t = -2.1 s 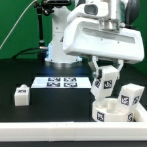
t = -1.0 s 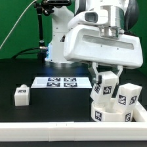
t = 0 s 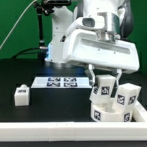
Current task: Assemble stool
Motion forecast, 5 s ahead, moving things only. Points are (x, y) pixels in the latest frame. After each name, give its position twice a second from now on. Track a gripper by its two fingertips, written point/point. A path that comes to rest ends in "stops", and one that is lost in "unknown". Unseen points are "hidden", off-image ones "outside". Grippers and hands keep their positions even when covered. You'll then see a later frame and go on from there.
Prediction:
gripper: (97, 85)/(111, 87) (92, 76)/(116, 78) (79, 70)/(105, 71) (80, 72)/(105, 72) (83, 71)/(107, 70) (91, 74)/(105, 70) (93, 75)/(101, 70) (103, 79)/(97, 72) (106, 82)/(97, 75) (108, 87)/(99, 79) (104, 85)/(100, 81)

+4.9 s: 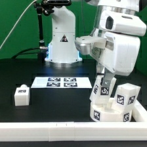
white tagged stool leg: (102, 92) (102, 92) (101, 92) (101, 92) (101, 92) (101, 92) (101, 92) (102, 92) (106, 93) (111, 93) (115, 93)
white tagged stool leg: (125, 100) (125, 100) (124, 100) (123, 100) (122, 101) (123, 101) (123, 102) (118, 105) (110, 105) (104, 104) (102, 103)
round white stool seat: (111, 111) (110, 111) (110, 111) (109, 111) (111, 112) (113, 112) (113, 112) (115, 115) (116, 116) stops
gripper: (104, 85)/(100, 81) (102, 85)/(101, 81) (98, 85)/(104, 82) (97, 84)/(106, 83) (93, 83)/(107, 83) (95, 83)/(109, 84) (96, 82)/(109, 85) (100, 82)/(109, 86) (104, 82)/(110, 86) (112, 83)/(111, 86) (117, 83)/(112, 86)

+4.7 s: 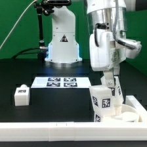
white tagged stool leg: (113, 93) (115, 93) (117, 93) stops
gripper: (115, 83)/(112, 86) (118, 83)/(111, 86) (124, 74)/(116, 79) (120, 74)/(120, 79) (117, 72)/(133, 75) (112, 73)/(137, 74) (112, 72)/(141, 71) (110, 74)/(137, 71) (111, 79)/(130, 75) (109, 83)/(127, 79) (110, 84)/(125, 81)

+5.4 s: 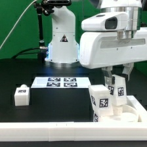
white tagged stool leg: (116, 93) (117, 93) (118, 93) (119, 93) (121, 93) (124, 93) (125, 94) (126, 94) stops
white tagged stool leg: (101, 102) (102, 102) (101, 101) (101, 100) (99, 99) (97, 97) (97, 95) (97, 95) stops
round white stool seat: (116, 117) (116, 117) (116, 117) (116, 117) (115, 116) (113, 114) (112, 113) stops
gripper: (112, 84)/(122, 82) (111, 83)/(124, 82) (111, 83)/(125, 84) (113, 82)/(125, 84) (116, 82)/(125, 84) (122, 82)/(125, 85) (125, 82)/(123, 85) (129, 79)/(124, 84) (128, 75)/(130, 79) (123, 76)/(139, 78) (124, 77)/outside

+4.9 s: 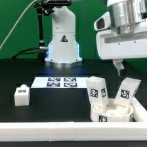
white tagged stool leg: (127, 95) (127, 95) (127, 95) (127, 95) (127, 95) (126, 95) (126, 95) (124, 96) (123, 96) (122, 96) (125, 96)
white tagged stool leg: (98, 94) (98, 94) (98, 94) (98, 94) (98, 94) (97, 94) (96, 94) (96, 93) (99, 92) (100, 92) (106, 91)
round white stool seat: (112, 112) (112, 112) (112, 112) (112, 112) (112, 112) (111, 112) (110, 112) (108, 112) (109, 111) (110, 111) (114, 111)
gripper: (125, 76)/outside (121, 78)/outside (121, 80)/outside (119, 81)/(141, 78) (121, 85)/(134, 81) (119, 87)/(131, 83) (122, 87)/(129, 85) (120, 87)/(130, 85) (115, 87)/(130, 87) (116, 87)/(131, 87) (120, 86)/(133, 87)

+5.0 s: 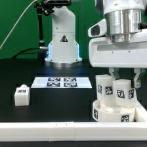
gripper: (120, 86)/(133, 87) (122, 86)/(130, 88) (126, 86)/(127, 88) (130, 86)/(127, 89) (131, 86)/(125, 90) (134, 78)/(127, 84) (132, 75)/(133, 78) (124, 73)/(142, 76) (120, 74)/(146, 75) (118, 75)/(146, 73) (117, 77)/(142, 74)

